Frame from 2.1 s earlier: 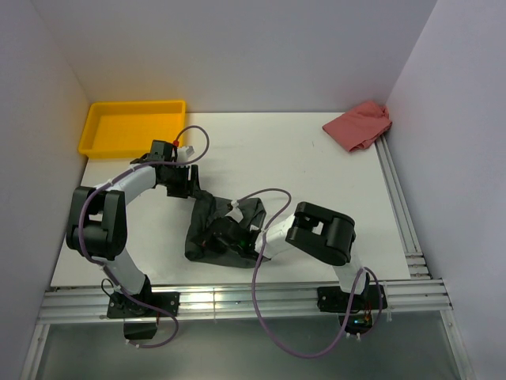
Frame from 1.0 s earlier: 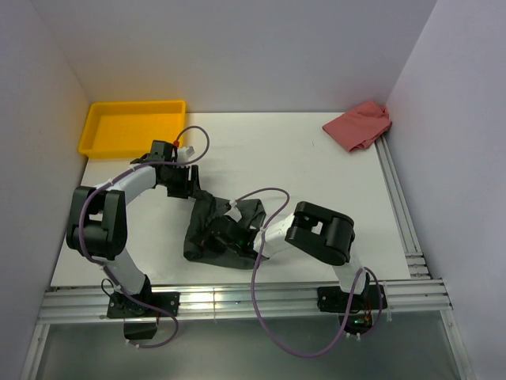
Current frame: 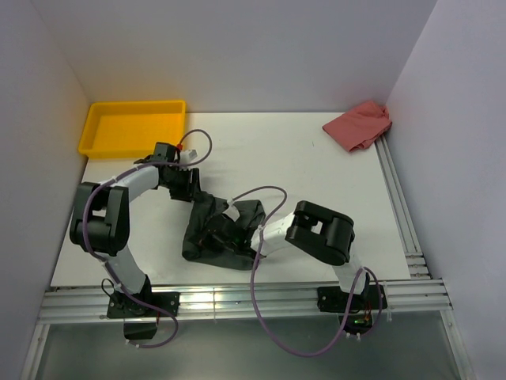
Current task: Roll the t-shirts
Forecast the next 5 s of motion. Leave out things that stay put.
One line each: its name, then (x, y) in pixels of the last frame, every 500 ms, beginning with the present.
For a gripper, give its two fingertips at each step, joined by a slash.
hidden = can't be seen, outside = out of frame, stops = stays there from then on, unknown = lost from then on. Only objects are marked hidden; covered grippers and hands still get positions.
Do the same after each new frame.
dark grey t-shirt: (222, 232) (222, 230) (222, 224) (223, 220) (224, 220) (224, 220) (224, 221) (222, 223) (218, 224) stops
robot's left gripper: (192, 201)/(203, 200) (197, 199)/(197, 199) (191, 196)/(191, 196) (191, 196)/(191, 196) (191, 197)/(191, 197) (191, 197)/(193, 197) (184, 191)/(199, 191) (188, 193)/(201, 193) (193, 198)/(197, 197) stops
robot's right gripper: (193, 241)/(193, 241) (190, 235)/(200, 238) (184, 219)/(196, 221) (185, 235)/(197, 234) (187, 243)/(200, 241) (197, 244)/(197, 244) (197, 243)/(198, 243) (195, 242)/(195, 243) (190, 243)/(190, 244) (186, 238)/(197, 243) (175, 227)/(189, 229)

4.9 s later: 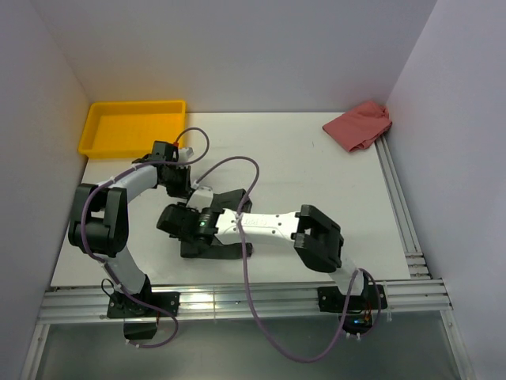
robot's right gripper: (178, 229)/(192, 231) (182, 232)/(196, 232) (189, 236)/(203, 236) (196, 239)/(198, 239) (197, 236)/(199, 237) (195, 235)/(196, 236) (193, 235)/(194, 236) (185, 230)/(196, 236) (187, 228)/(202, 231) (183, 226)/(197, 227) (189, 232)/(204, 232)

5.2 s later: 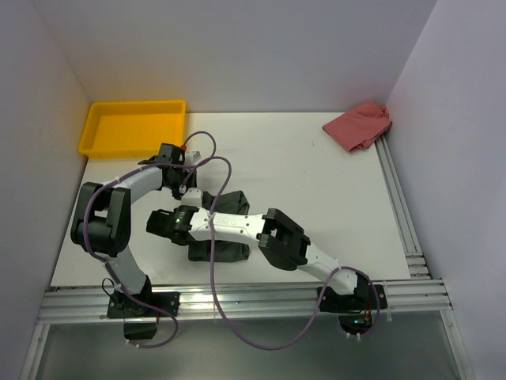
dark grey t-shirt: (218, 227) (219, 227) (212, 225) (209, 225) (206, 226) stops
robot's left gripper: (199, 202)/(199, 202) (189, 194)/(202, 194) (186, 191)/(199, 191) (187, 198)/(199, 197) (193, 199)/(195, 199) (194, 200)/(195, 200) (194, 200)/(195, 200) (193, 200)/(196, 200) (192, 200)/(197, 200) (188, 196)/(201, 196) (189, 196)/(203, 196)
robot's right gripper: (190, 233)/(205, 233) (200, 236)/(203, 236) (192, 230)/(194, 231) (192, 229)/(193, 231) (183, 228)/(193, 232) (182, 223)/(195, 225) (181, 229)/(194, 229) (182, 234)/(197, 233) (188, 235)/(193, 235) (192, 235)/(195, 235) (188, 237)/(190, 238)

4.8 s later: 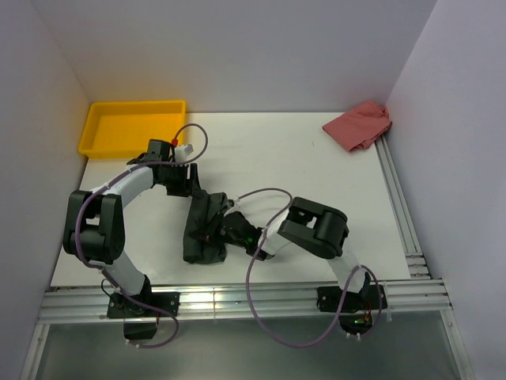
robot's left gripper: (189, 195)/(202, 195) (196, 199)/(196, 199) (195, 199)/(195, 199) (195, 199)/(195, 199) (195, 199)/(195, 199) (194, 200)/(196, 200) (189, 196)/(202, 196) (191, 195)/(203, 195) (197, 202)/(197, 202) stops
robot's right gripper: (192, 236)/(193, 237) (186, 237)/(189, 240) (188, 233)/(200, 237) (179, 225)/(194, 226) (184, 231)/(198, 232) (184, 235)/(198, 235) (191, 235)/(194, 235) (191, 234)/(193, 235) (187, 231)/(192, 234) (185, 229)/(200, 234) (193, 230)/(210, 233)

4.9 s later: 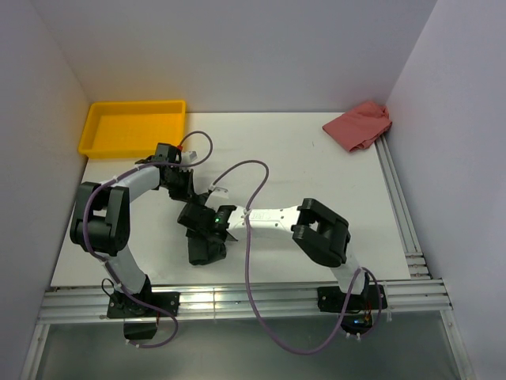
robot's left gripper: (196, 202)/(196, 202) (195, 202)/(195, 202) (196, 202)/(196, 202) (191, 200)/(202, 200) (191, 192)/(204, 192) (194, 198)/(202, 198) (197, 200)/(198, 200) (197, 201)/(198, 201) (198, 201)/(198, 201) (192, 200)/(203, 201) (187, 194)/(200, 194)
robot's right gripper: (193, 231)/(210, 234) (177, 230)/(195, 231) (185, 243)/(202, 242) (197, 244)/(198, 244) (201, 240)/(203, 240) (195, 238)/(197, 239) (186, 235)/(198, 240) (187, 231)/(202, 233) (187, 232)/(199, 231) (193, 234)/(206, 235) (196, 232)/(206, 235)

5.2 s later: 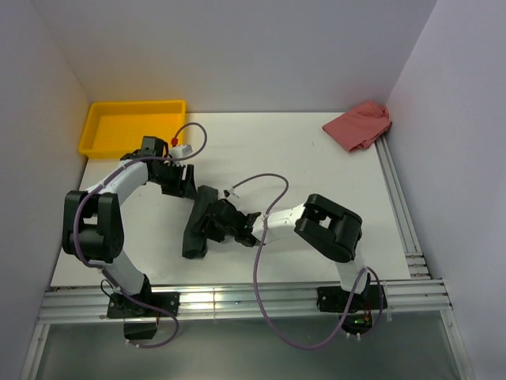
dark grey t-shirt: (200, 222) (198, 221) (198, 222) (197, 187) (186, 135) (164, 93) (135, 111) (165, 101) (157, 107) (147, 114) (138, 121)
robot's left gripper: (185, 196)/(198, 198) (191, 210)/(202, 211) (204, 214)/(206, 214) (202, 193)/(203, 194) (199, 129)/(200, 130) (168, 87)/(169, 87) (132, 107)/(133, 106) (163, 95)/(164, 95) (152, 90)/(152, 89) (137, 112)/(137, 111) (131, 124)/(131, 122)
robot's right gripper: (194, 230)/(202, 234) (191, 228)/(198, 233) (190, 227)/(198, 233) (208, 215)/(221, 221) (230, 210)/(243, 217) (234, 217)/(248, 224) (232, 223)/(245, 229) (230, 225)/(244, 231) (230, 229)/(244, 234) (227, 231)/(241, 236) (224, 231)/(238, 236)

